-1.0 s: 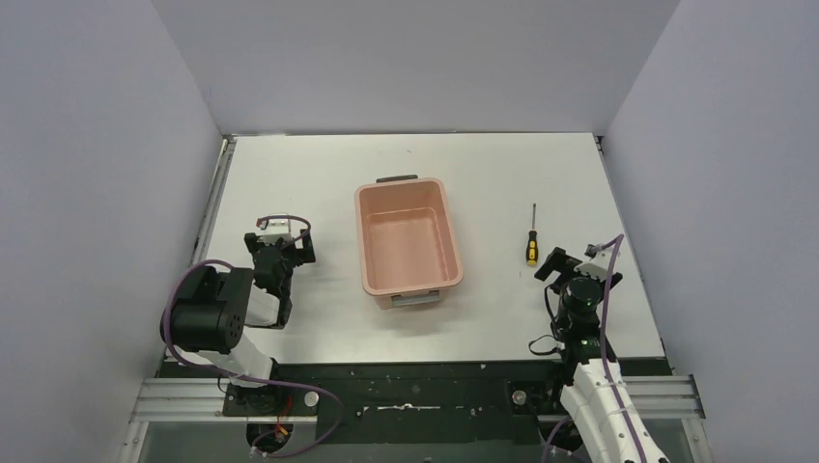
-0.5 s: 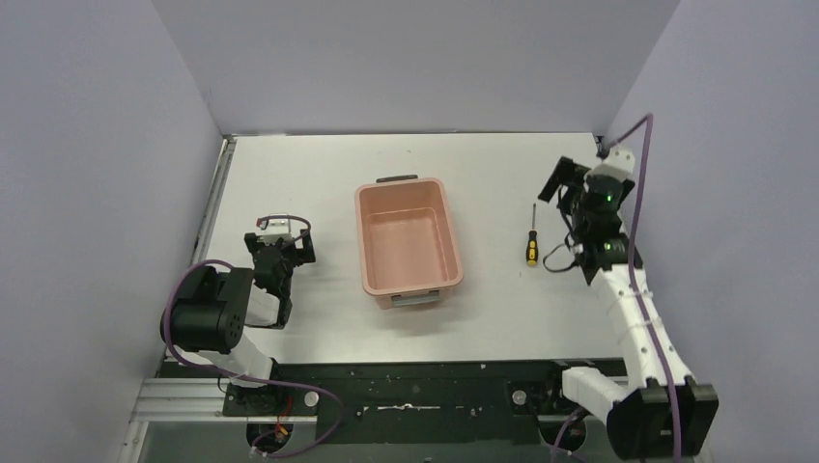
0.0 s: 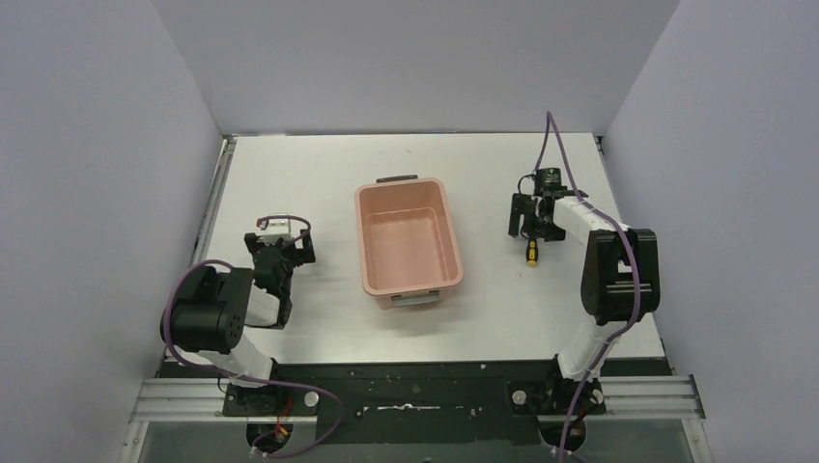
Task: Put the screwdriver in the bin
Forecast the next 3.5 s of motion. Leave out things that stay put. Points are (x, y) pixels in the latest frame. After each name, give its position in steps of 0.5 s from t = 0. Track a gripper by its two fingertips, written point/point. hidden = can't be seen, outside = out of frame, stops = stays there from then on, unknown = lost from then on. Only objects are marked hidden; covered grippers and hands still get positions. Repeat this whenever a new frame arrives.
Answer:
yellow and black screwdriver: (532, 237) (532, 219) (438, 190) (413, 223) (416, 260) stops
right gripper: (513, 234)/(561, 238) (526, 228)/(538, 228) (437, 208)/(450, 206) (411, 239)/(425, 236) (405, 272)/(439, 263) (406, 227)/(461, 210) (502, 237)/(563, 239) (518, 269)/(578, 272)

